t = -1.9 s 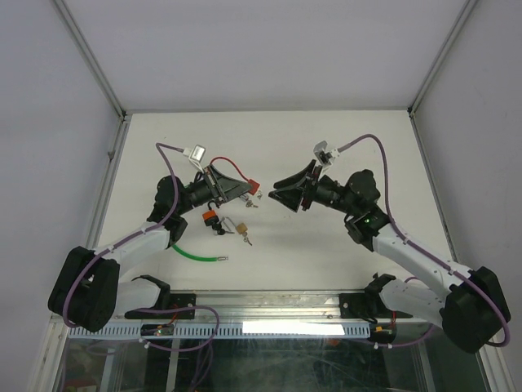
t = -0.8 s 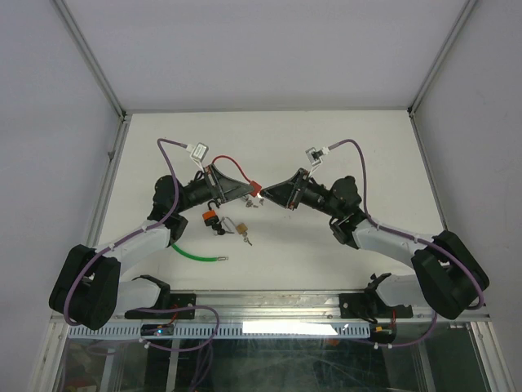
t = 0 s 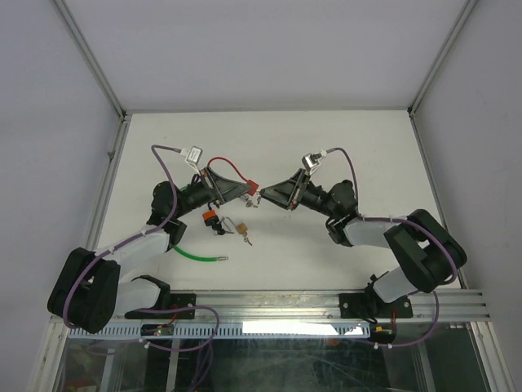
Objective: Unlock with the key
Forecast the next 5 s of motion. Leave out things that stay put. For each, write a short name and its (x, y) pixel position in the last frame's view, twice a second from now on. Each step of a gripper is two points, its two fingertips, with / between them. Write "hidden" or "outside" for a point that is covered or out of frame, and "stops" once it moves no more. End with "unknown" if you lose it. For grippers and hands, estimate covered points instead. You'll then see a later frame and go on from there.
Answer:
red cable padlock: (239, 176) (241, 176) (243, 177) (243, 179) (243, 178) (243, 175) (245, 175) (248, 180) (249, 184) (249, 181) (249, 179)
small silver keys of the red padlock: (259, 198) (260, 195) (260, 196) (260, 199) (260, 199) (260, 199) (259, 203) (263, 207) stops
robot's left gripper: (250, 186)/(250, 185) (251, 185)/(252, 184) (252, 190)/(253, 188) (252, 191)/(253, 189) (252, 190)/(253, 188) (253, 187)/(253, 186) (251, 189)/(252, 188) (245, 184)/(247, 182) (247, 187)/(249, 184) (259, 197)/(262, 193) (262, 196)/(263, 195)
robot's right gripper: (261, 190)/(260, 191) (264, 204)/(271, 196) (255, 206)/(262, 195) (256, 202)/(259, 196) (257, 196)/(257, 196) (258, 194)/(258, 194) (256, 197)/(256, 197) (262, 203)/(262, 203) (264, 205)/(264, 205) (264, 203)/(264, 203) (263, 201)/(263, 201)

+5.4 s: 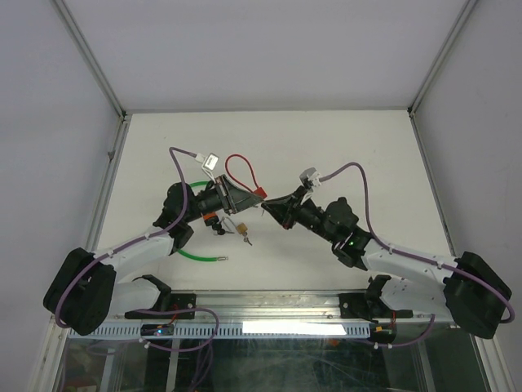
red cable padlock: (248, 179) (251, 181) (256, 185) (264, 187) (274, 185) (276, 187) (276, 192) (278, 194) (282, 194) (285, 193) (280, 195)
small silver keys of the red padlock: (263, 207) (265, 211) (266, 214) (275, 215) (278, 216) (276, 217) (273, 220) stops
robot's left gripper: (260, 196)/(262, 196) (259, 199)/(260, 199) (265, 206)/(266, 207) (274, 207)/(275, 207) (277, 206)/(278, 207) (277, 208)/(278, 208) (275, 212)/(277, 213) (275, 214)/(277, 215) (279, 215)/(282, 216) (281, 212)/(283, 214) (276, 214)/(279, 215)
robot's right gripper: (263, 202)/(263, 202) (269, 200)/(279, 193) (255, 193)/(265, 190) (267, 187)/(267, 187) (278, 187)/(278, 187) (283, 184)/(288, 184) (268, 184)/(275, 182) (265, 196)/(268, 195) (273, 193)/(273, 193) (276, 190)/(276, 190) (269, 189)/(276, 188)

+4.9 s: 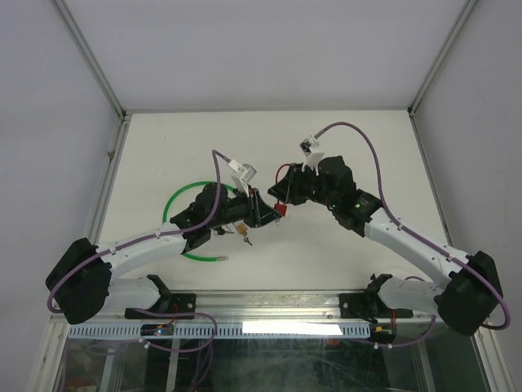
red cable padlock: (282, 193) (274, 200) stops
small silver keys of the red padlock: (277, 221) (269, 228) (270, 222) (272, 224) (277, 226) (280, 227) (282, 227) (282, 226) (279, 226) (274, 228) (271, 226)
robot's left gripper: (278, 212)/(281, 213) (269, 218)/(272, 219) (271, 212)/(273, 214) (272, 215)/(274, 218) (278, 217)/(280, 220) (277, 220)/(280, 222) (279, 222)/(282, 224) (278, 222)/(281, 224) (275, 221)/(282, 225) (274, 212)/(279, 214) (274, 211)/(279, 214)
robot's right gripper: (269, 190)/(273, 189) (279, 190)/(287, 189) (276, 200)/(283, 200) (277, 198)/(277, 198) (283, 194)/(283, 194) (271, 196)/(271, 196) (279, 195)/(279, 195) stops

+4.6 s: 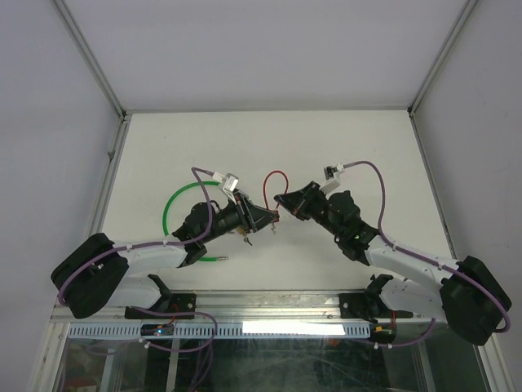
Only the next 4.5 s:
red cable padlock: (275, 198) (276, 197) (274, 197) (270, 198) (279, 204) (284, 207) (280, 204) stops
robot's left gripper: (275, 212)/(278, 213) (274, 212)/(279, 214) (276, 215)/(278, 216) (278, 218)/(280, 220) (275, 227)/(277, 228) (278, 228)/(281, 228) (268, 225)/(282, 221) (226, 191)/(247, 183) (174, 179)/(202, 177) (168, 184)/(197, 182)
robot's right gripper: (276, 197)/(276, 197) (278, 195)/(278, 195) (275, 196)/(275, 196) (264, 191)/(264, 191) (291, 190)/(312, 188) (313, 202)/(341, 204) (323, 206)/(352, 208) (335, 209)/(365, 212) (347, 206)/(376, 211) (343, 205)/(373, 209)

